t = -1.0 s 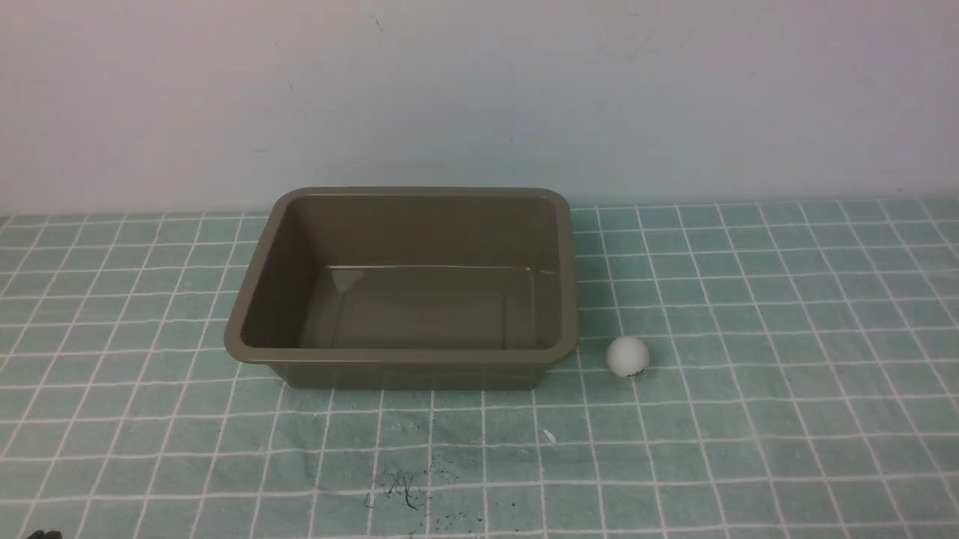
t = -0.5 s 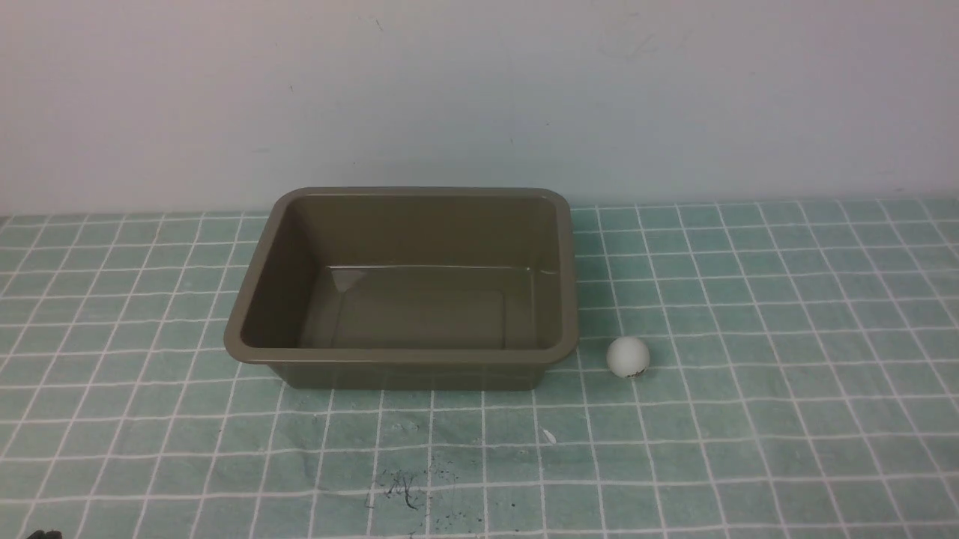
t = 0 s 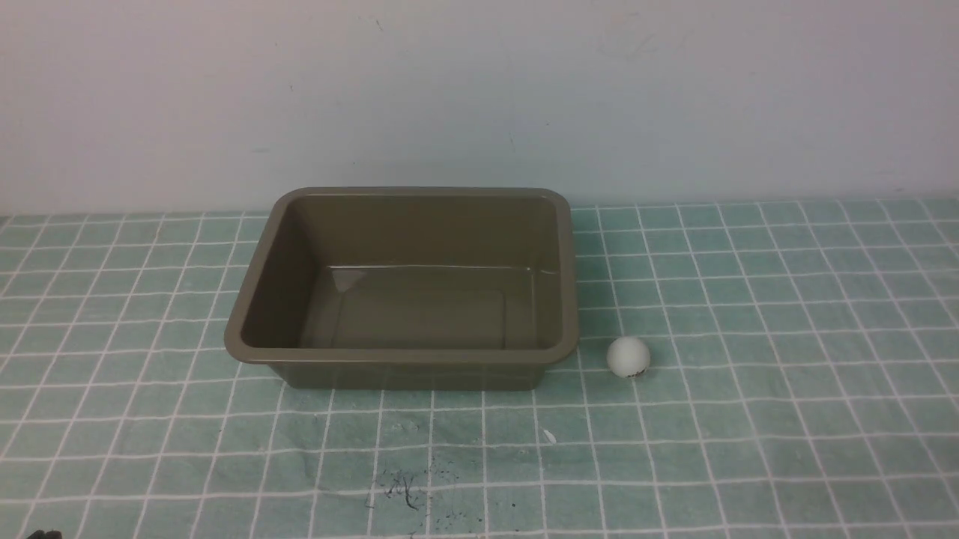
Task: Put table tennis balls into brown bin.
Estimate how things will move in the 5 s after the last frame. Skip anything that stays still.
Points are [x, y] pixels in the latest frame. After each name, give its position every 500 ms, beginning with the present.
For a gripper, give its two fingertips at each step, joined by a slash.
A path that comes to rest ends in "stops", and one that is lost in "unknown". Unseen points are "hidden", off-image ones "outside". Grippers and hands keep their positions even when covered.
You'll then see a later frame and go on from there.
white table tennis ball: [628, 356] [628, 356] [628, 356] [628, 356] [630, 341] [612, 282] [481, 291] [383, 284] [360, 265] [373, 265] [394, 272]
robot's right gripper: outside outside [935, 355]/[938, 355] [672, 305]/[717, 295] [604, 354]/[651, 345] [577, 247]/[614, 242] [549, 110]/[592, 97] outside outside outside outside

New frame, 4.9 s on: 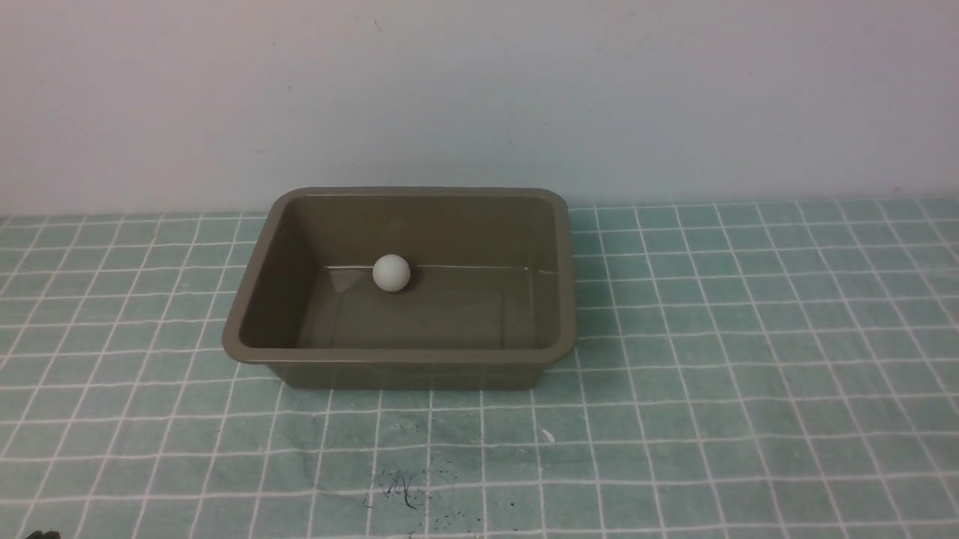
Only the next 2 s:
white table tennis ball: [391, 273] [407, 271] stops

